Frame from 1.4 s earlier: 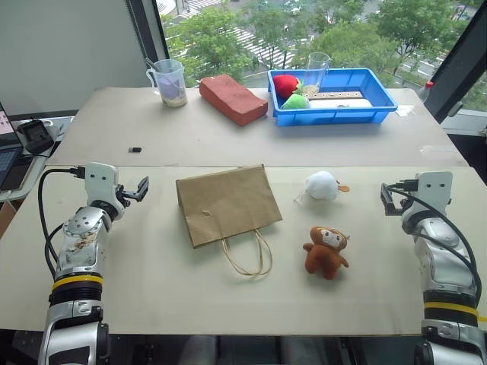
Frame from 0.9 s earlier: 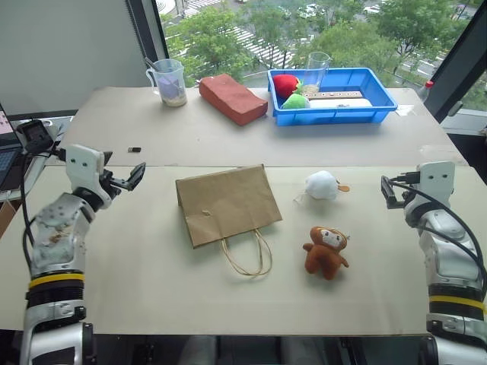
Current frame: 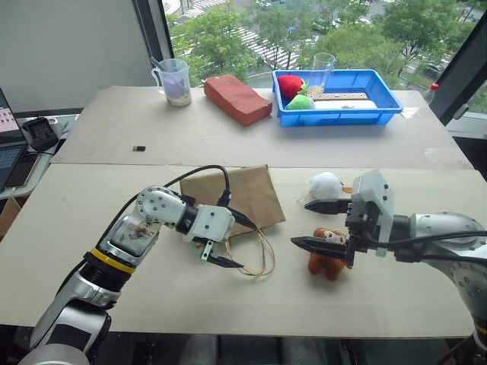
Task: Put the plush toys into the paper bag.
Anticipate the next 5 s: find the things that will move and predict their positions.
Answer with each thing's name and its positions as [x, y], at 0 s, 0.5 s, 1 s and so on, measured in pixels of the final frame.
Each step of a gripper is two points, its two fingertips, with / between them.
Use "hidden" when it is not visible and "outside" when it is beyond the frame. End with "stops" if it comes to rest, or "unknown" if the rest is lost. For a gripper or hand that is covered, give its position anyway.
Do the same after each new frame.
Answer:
brown paper bag: [232, 206] [233, 205] [233, 203] [234, 202] [229, 200] [225, 197] [218, 193] [211, 170] [211, 172] [215, 172] [218, 172]
white plush duck: [327, 187] [328, 188] [329, 189] [330, 189] [327, 188] [324, 187] [321, 186] [317, 186] [318, 186] [320, 186] [322, 187]
left gripper: [244, 266]/[257, 228] [247, 264]/[255, 239] [250, 262]/[253, 249] [256, 261]/[256, 258] [250, 225]/[250, 222] [245, 188]/[245, 186] [225, 139]/[225, 137] [200, 79]/[199, 76] [200, 102]/[199, 99] [208, 125]/[207, 122] [216, 144]/[215, 141]
right gripper: [290, 240]/[304, 206] [289, 242]/[303, 209] [288, 244]/[303, 212] [287, 246]/[302, 214] [261, 233]/[271, 214] [235, 219]/[239, 214] [228, 216]/[231, 212] [223, 207]/[226, 203] [247, 214]/[254, 206] [288, 231]/[303, 217] [320, 245]/[340, 228]

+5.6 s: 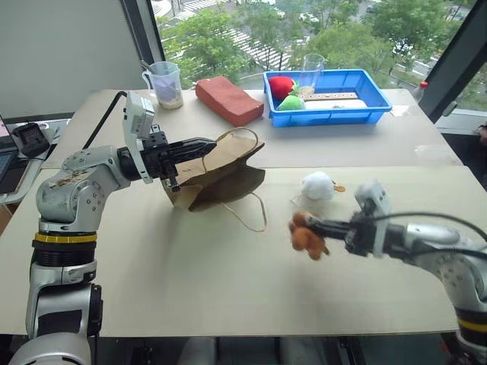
brown paper bag: [216, 173] [212, 173] [205, 175] [204, 176] [203, 175] [205, 174] [204, 175] [204, 176] [202, 176] stops
brown plush monkey: [308, 235] [240, 198] [218, 192] [205, 192] [206, 189] [208, 189] [211, 191] [213, 193] [212, 193] [210, 192] [208, 192]
white plush duck: [320, 186] [323, 187] [317, 186] [317, 186] hidden [309, 184] [270, 179] [231, 175] [221, 171] stops
left gripper: [217, 144]/[216, 141] [221, 141]/[220, 139] [221, 143]/[221, 140] [221, 143]/[221, 140] [218, 144]/[217, 141] [218, 143]/[218, 140] [223, 141]/[222, 139] stops
right gripper: [306, 224]/[307, 220] [243, 191]/[247, 187] [223, 185]/[227, 180] [204, 184]/[221, 169] [264, 190]/[285, 175] [295, 187]/[312, 174] [260, 181]/[272, 171] [225, 175]/[232, 169] [223, 177]/[231, 170] [233, 192]/[244, 180] [242, 206]/[257, 189]

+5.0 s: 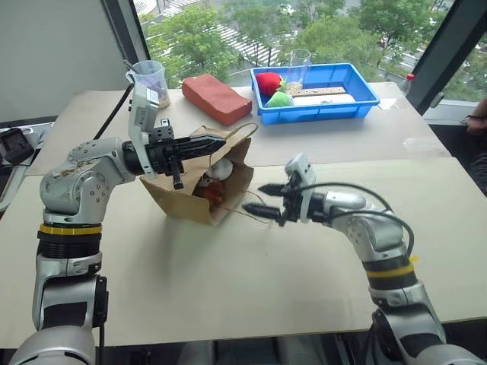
brown paper bag: [199, 176] [204, 175] [217, 177] [231, 179] [231, 177] [234, 176] [238, 176] [240, 178] [246, 179] [248, 181] [260, 206]
white plush duck: [218, 169] [223, 168] [233, 168] [243, 170] hidden hidden hidden hidden hidden hidden [281, 212]
left gripper: [226, 141]/[225, 139] [227, 141]/[226, 139] [232, 123]/[231, 121] [238, 109]/[238, 107] [224, 144]/[219, 134] [191, 181]/[174, 153] [207, 175]/[189, 148] [225, 186]/[207, 159] [221, 176]/[219, 174] [217, 180]/[215, 175] [220, 206]/[215, 187]
right gripper: [242, 206]/[257, 189] [240, 227]/[250, 213] [250, 189]/[252, 185] [243, 160]/[246, 156] [230, 171]/[238, 160] [237, 175]/[256, 147] [238, 172]/[258, 142] [237, 172]/[259, 141] [248, 164]/[268, 131] [299, 149]/[315, 111] [318, 166]/[330, 129]

